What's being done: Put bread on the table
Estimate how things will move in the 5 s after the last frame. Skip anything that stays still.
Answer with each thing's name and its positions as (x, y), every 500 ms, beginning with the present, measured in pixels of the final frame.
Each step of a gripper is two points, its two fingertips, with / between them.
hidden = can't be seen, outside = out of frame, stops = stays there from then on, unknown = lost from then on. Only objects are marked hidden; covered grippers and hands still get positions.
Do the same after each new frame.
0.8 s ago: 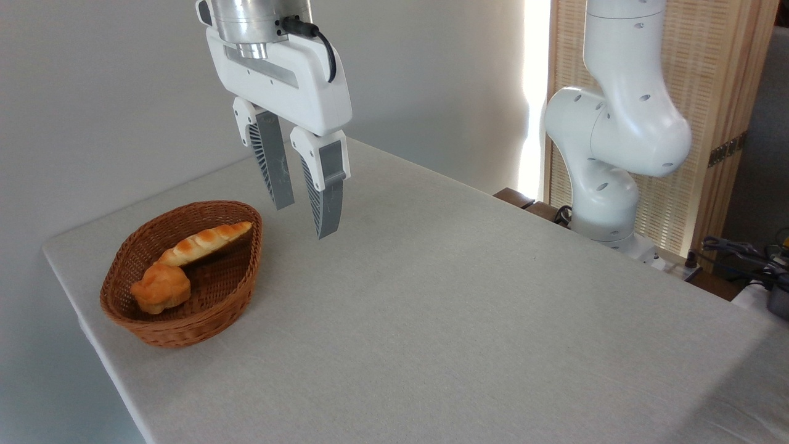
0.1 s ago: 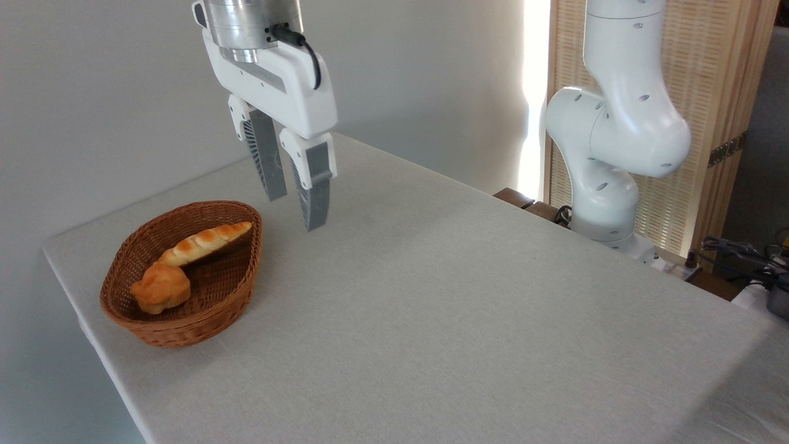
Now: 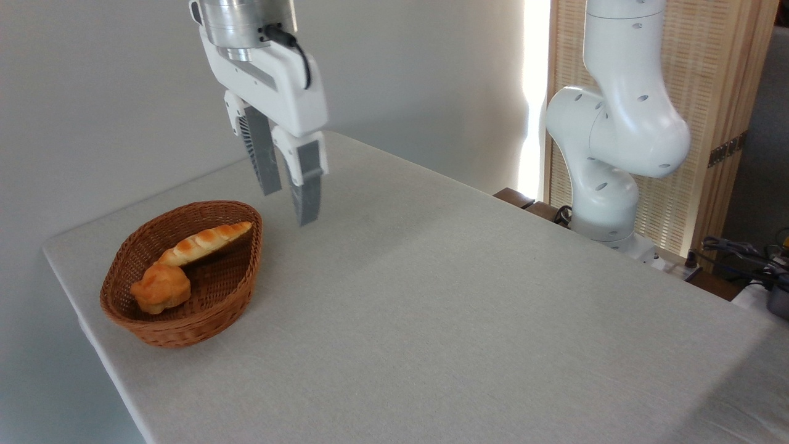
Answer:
long croissant-shaped bread: (205, 244) (205, 244) (204, 244) (203, 244) (202, 243) (201, 243) (203, 236) (243, 236) (291, 238) (340, 239) (350, 249)
flower-shaped orange bun: (162, 289) (162, 289) (162, 289) (162, 289) (162, 289) (162, 289) (162, 289) (168, 286) (175, 283) (181, 280) (181, 280)
robot gripper: (272, 192)/(308, 222) (235, 195)/(261, 228) (205, 201)/(222, 235) (204, 218)/(219, 245) (203, 236)/(216, 255) (206, 238)/(215, 252) (206, 225)/(215, 238) (245, 223)/(254, 235) (293, 224)/(302, 235) (341, 226)/(351, 236) (341, 225)/(361, 245)

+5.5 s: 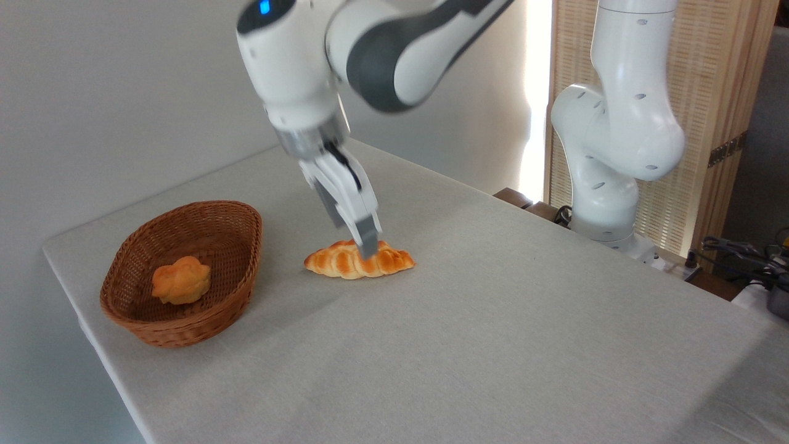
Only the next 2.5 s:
robot gripper: (341, 224)/(371, 254) (296, 204)/(333, 235) (281, 193)/(324, 220) (291, 202)/(338, 227) stops

